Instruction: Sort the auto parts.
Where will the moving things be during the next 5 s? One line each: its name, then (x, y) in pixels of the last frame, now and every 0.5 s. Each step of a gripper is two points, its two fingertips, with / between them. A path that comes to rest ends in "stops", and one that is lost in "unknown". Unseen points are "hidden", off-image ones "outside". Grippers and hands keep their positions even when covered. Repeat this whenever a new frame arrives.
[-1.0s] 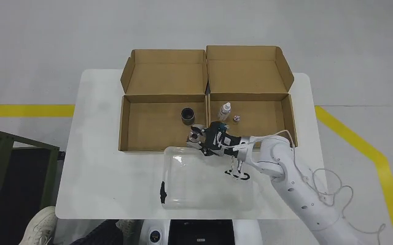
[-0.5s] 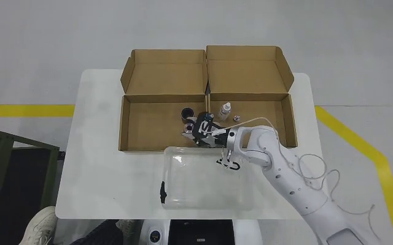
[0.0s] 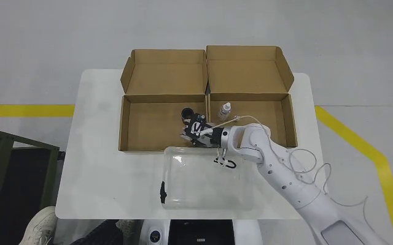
robot's right gripper: (180, 136)/(184, 125) (180, 136)/(183, 126) (180, 136)/(184, 126) (180, 139)/(185, 125) (177, 138)/(183, 120) (189, 141)/(199, 115) (218, 147)/(234, 118) (247, 155)/(273, 121) (268, 161)/(298, 130) stops

